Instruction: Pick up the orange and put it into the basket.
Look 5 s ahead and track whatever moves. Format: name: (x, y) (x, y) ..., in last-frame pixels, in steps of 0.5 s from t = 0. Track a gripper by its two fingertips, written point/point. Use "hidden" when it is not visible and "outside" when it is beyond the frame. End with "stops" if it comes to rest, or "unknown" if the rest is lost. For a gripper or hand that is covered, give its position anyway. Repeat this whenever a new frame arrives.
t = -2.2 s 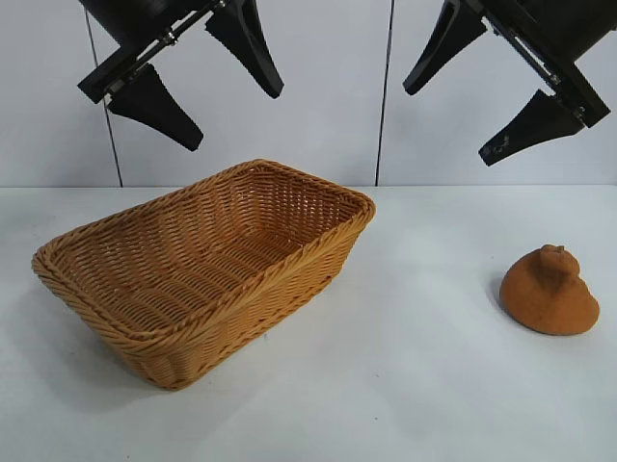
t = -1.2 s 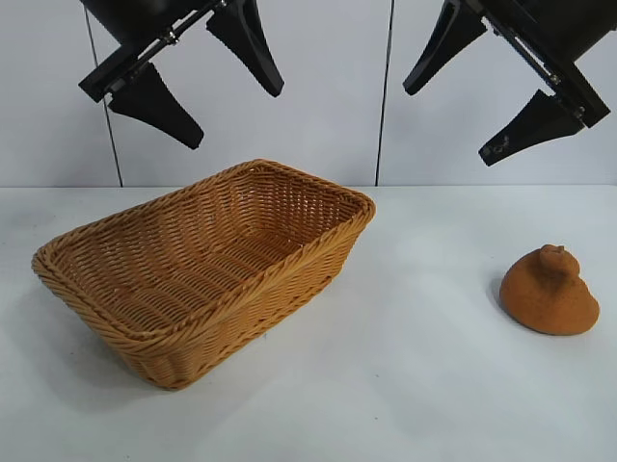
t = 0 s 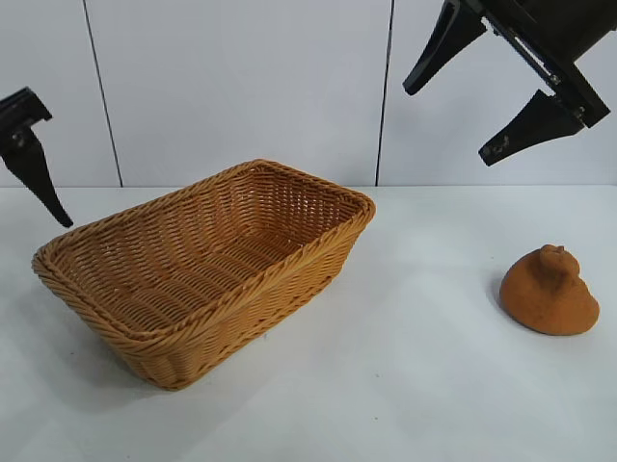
brown wicker basket: (203, 269) (203, 269) (213, 256) (265, 198) (281, 242) (283, 280) (285, 286) stops
robot's left gripper: outside/(52, 252) (65, 357)/(127, 310) (124, 364)/(132, 356) (138, 258)/(146, 254) (147, 266)/(155, 264) (156, 310)/(171, 306) (138, 279)/(198, 263) (85, 96)/(145, 96) outside/(53, 97) outside outside

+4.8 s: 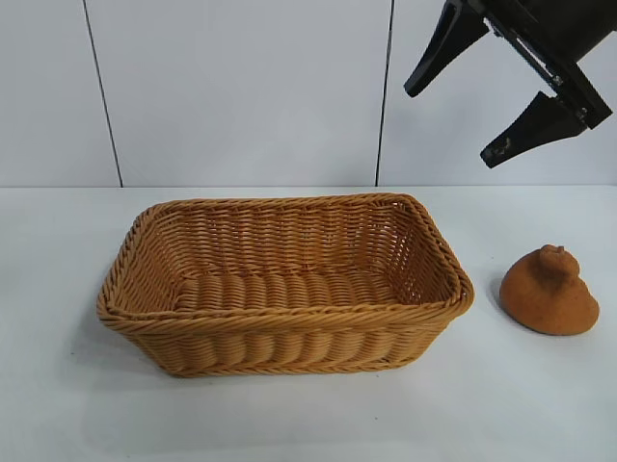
soft toy orange: (549, 293) (549, 293) (549, 293) (549, 293) (551, 292) (557, 250) (577, 145) (512, 110) (345, 133) (323, 209) (306, 257)
robot's right gripper: (421, 126)/(470, 167) (424, 128)/(472, 168) (493, 180)/(552, 199) (540, 204)/(603, 213) (535, 293)/(587, 301) (566, 259)/(568, 260) (595, 153)/(597, 154) (525, 110)/(527, 111) (357, 128)/(359, 128) (321, 261)/(323, 262) (297, 234)/(351, 238)

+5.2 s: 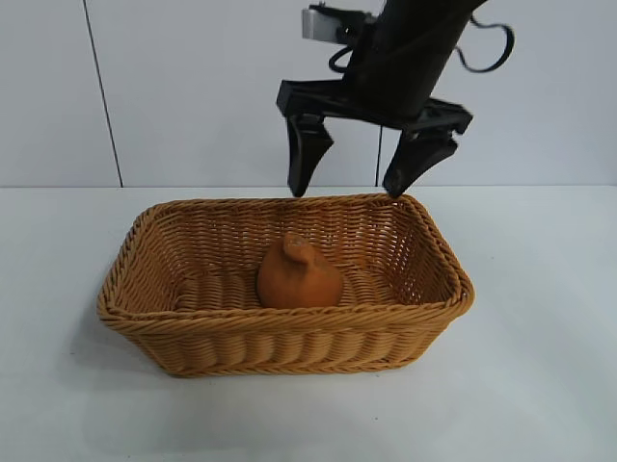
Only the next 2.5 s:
robot's right gripper: (318, 208)/(376, 208) (427, 162)/(490, 149) (592, 150)/outside outside outside outside

